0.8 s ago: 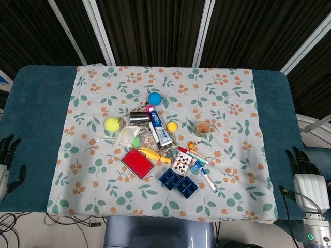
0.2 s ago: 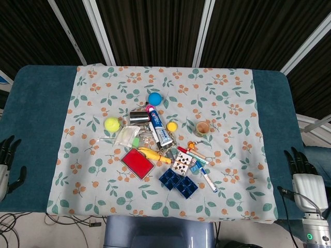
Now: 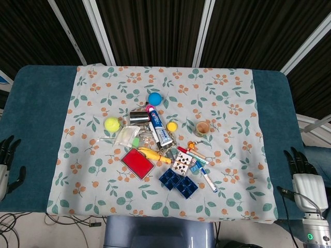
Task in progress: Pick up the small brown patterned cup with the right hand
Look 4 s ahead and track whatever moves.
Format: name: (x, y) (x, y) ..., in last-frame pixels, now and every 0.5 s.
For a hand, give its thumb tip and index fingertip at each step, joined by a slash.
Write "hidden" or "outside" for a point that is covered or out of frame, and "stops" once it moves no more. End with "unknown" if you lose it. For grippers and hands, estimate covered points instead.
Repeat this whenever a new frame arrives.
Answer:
small brown patterned cup: (202, 129) (202, 129) (202, 129) (202, 129) (202, 129) (202, 129) (201, 130) (199, 131) (202, 138)
right robot hand: (277, 187)/(284, 151) (272, 189)/(276, 152) (255, 173)/(253, 136) (219, 149)/(216, 116) (198, 143)/(202, 113) (197, 143)/(199, 120) (197, 139)/(198, 122) (196, 140)/(196, 123) (201, 148)/(199, 129)

